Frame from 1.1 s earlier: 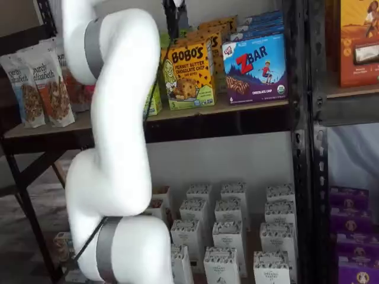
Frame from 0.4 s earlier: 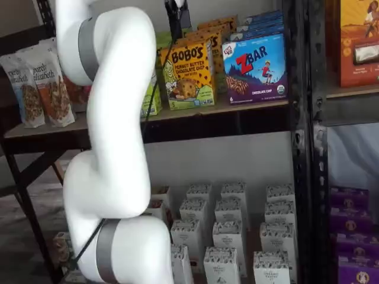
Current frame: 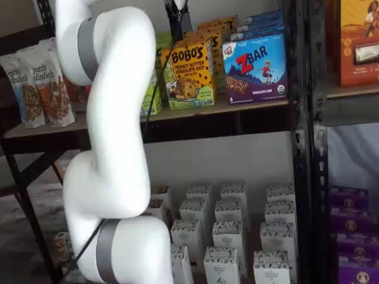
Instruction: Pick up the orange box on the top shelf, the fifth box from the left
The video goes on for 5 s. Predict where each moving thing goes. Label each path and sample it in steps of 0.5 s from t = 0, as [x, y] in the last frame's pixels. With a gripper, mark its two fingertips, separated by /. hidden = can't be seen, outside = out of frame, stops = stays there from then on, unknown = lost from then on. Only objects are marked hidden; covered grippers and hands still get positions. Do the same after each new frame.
robot gripper: [178, 42]/[187, 43] [179, 48]/[188, 49] [181, 54]/[189, 54] [181, 58]/[189, 57] [181, 60]/[190, 59] [181, 60]/[190, 59] [181, 60]/[190, 59] [184, 63]/[191, 62] [185, 65]/[192, 64] stops

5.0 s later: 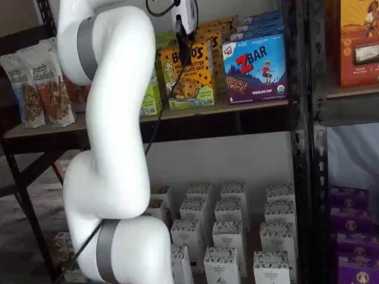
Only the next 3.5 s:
orange Bobo's oat bites box: [189, 75] [189, 75] [189, 74] [188, 72] [184, 67] [179, 60] [174, 61] [168, 67]
robot gripper: [186, 66]/[192, 64] [186, 65]/[191, 64] [187, 64]/[190, 63] [185, 62]/[189, 61] [182, 57]/[185, 56] [176, 49]/[181, 49] [169, 50]/[175, 50] [161, 57]/[168, 57]

